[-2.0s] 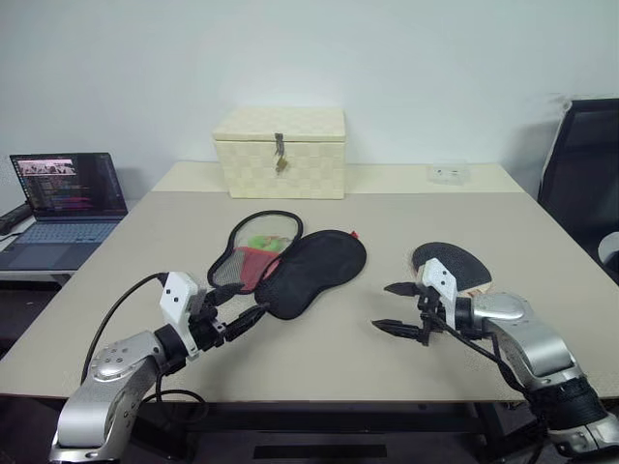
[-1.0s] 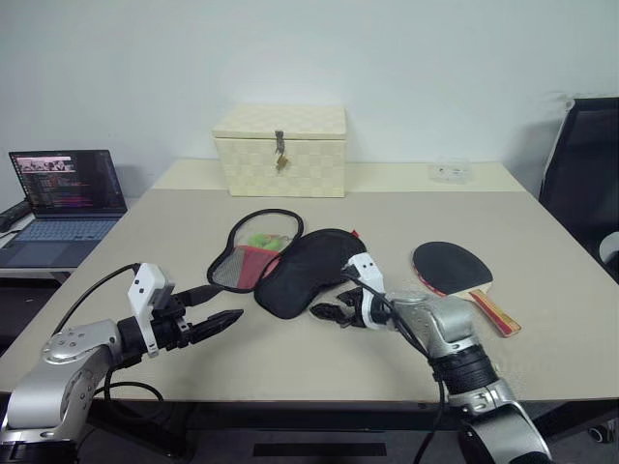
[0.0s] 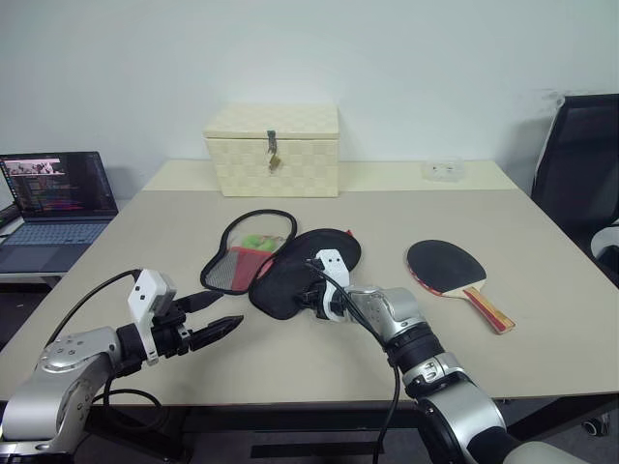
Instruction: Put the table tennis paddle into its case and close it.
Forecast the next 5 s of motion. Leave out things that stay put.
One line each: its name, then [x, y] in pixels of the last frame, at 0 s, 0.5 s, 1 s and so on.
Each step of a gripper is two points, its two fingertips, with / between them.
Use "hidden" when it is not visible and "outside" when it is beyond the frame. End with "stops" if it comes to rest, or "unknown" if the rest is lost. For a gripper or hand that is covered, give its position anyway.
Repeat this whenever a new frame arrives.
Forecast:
black and red paddle case: [285, 263] [280, 276] [314, 277] [337, 279] stops
table tennis paddle: [458, 277] [458, 277] [458, 277] [458, 277] [458, 277] [458, 277] [458, 277] [472, 231] [375, 250] [381, 264] [379, 265]
green plush zipper charm: [265, 243] [261, 244] [283, 244] [297, 244] stops
left gripper: [224, 293]/[245, 316] [243, 289]/[261, 314] [260, 286]/[276, 312] [275, 283]/[288, 310] [281, 283]/[297, 309] [292, 276]/[305, 303] [295, 279]/[306, 307] [292, 278]/[304, 307] [286, 276]/[297, 304] [280, 278]/[290, 304] [264, 276]/[271, 292]
right gripper: [299, 295]/[295, 300] [307, 306]/[303, 311] [357, 305]/[352, 310] [389, 297]/[377, 305] [444, 272]/[430, 285] [504, 295]/[470, 301] [476, 268]/[460, 298] [486, 253]/[474, 259] [385, 273]/[375, 278] [390, 282]/[379, 288] [392, 270]/[375, 283]

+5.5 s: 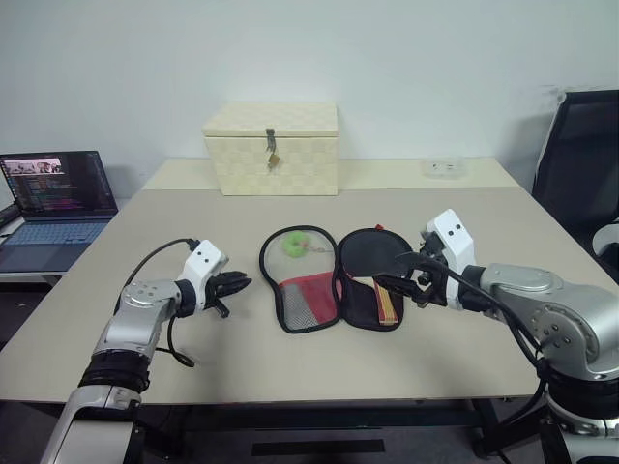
black and red paddle case: [338, 278] [347, 278] [371, 266] [373, 276] [373, 276] [373, 276] [345, 292] [309, 313] [317, 323] [322, 331] [322, 331]
table tennis paddle: [378, 267] [388, 267] [388, 267] [377, 267] [377, 267] [377, 267] [348, 282] [311, 302] [319, 311] [324, 317] [324, 317]
green plush zipper charm: [297, 244] [307, 243] hidden [297, 244] [297, 244] [297, 244] [287, 250] [276, 257] [274, 264] stops
left gripper: [248, 275]/[252, 280] [280, 278]/[280, 282] [344, 246]/[344, 251] [350, 244]/[354, 247] [322, 250]/[325, 253] [303, 252]/[306, 255] [294, 280]/[297, 284] [282, 315]/[285, 321] [284, 313]/[287, 318] [283, 309]/[287, 314] [276, 305]/[279, 309]
right gripper: [395, 258]/[372, 277] [398, 260]/[374, 278] [431, 253]/[407, 272] [442, 254]/[416, 266] [415, 270]/[398, 278] [392, 283]/[385, 287] [361, 299]/[355, 303] [328, 318]/[323, 323] [338, 329]/[333, 333] [345, 332]/[336, 340] [361, 311]/[333, 338]

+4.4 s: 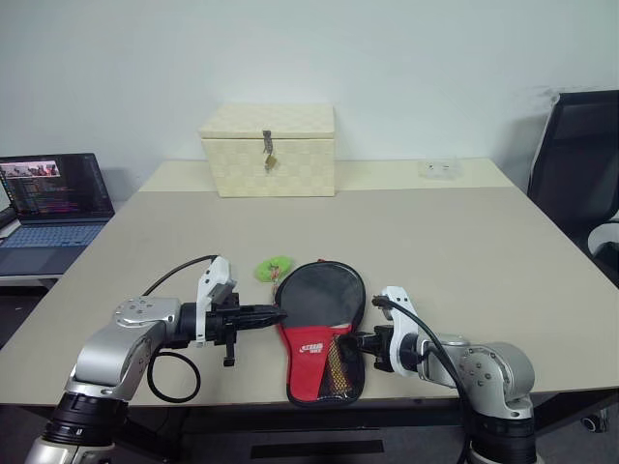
green plush zipper charm: [274, 268] [274, 268] [274, 268] [277, 268] [279, 268] [280, 265] [282, 265] [295, 257] [354, 252] [392, 275] [381, 287]
left gripper: [284, 310]/[288, 315] [278, 305]/[280, 309] [271, 304]/[274, 308] [259, 284]/[262, 287] [254, 254]/[276, 266] [264, 262]/[288, 275] [281, 267]/[285, 271] [294, 257]/[297, 261] [352, 248]/[355, 252] [388, 270]/[391, 274] [376, 255]/[393, 267]
right gripper: [342, 336]/[338, 340] [358, 314]/[328, 340] [375, 297]/[356, 328] [326, 278]/[303, 303] [326, 288]/[300, 311] [327, 291]/[302, 315] [326, 282]/[307, 305] [322, 299]/[307, 321] [313, 317]/[301, 338] [315, 320]/[303, 342] [313, 319]/[299, 343]

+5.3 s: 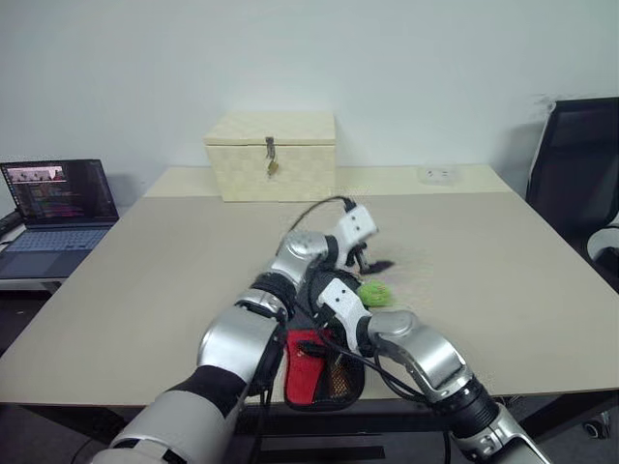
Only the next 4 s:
green plush zipper charm: [374, 294] [378, 291] [371, 291] [383, 299] [399, 308] [404, 342] [390, 409] [372, 445] [351, 438]
left gripper: [368, 246]/[395, 263] [332, 240]/[346, 266] [326, 278]/[338, 307] [333, 285]/[344, 315] [341, 288]/[352, 318] [349, 290]/[359, 321] [358, 293]/[367, 324] [365, 294]/[373, 327] [362, 294]/[371, 328]
right gripper: [312, 318]/[297, 344] [342, 297]/[323, 331] [364, 293]/[347, 316] [383, 302]/[370, 316] [402, 312]/[395, 320] [410, 345]/[406, 352] [401, 409]/[396, 420] [386, 443]/[383, 452] [361, 420]/[359, 455]

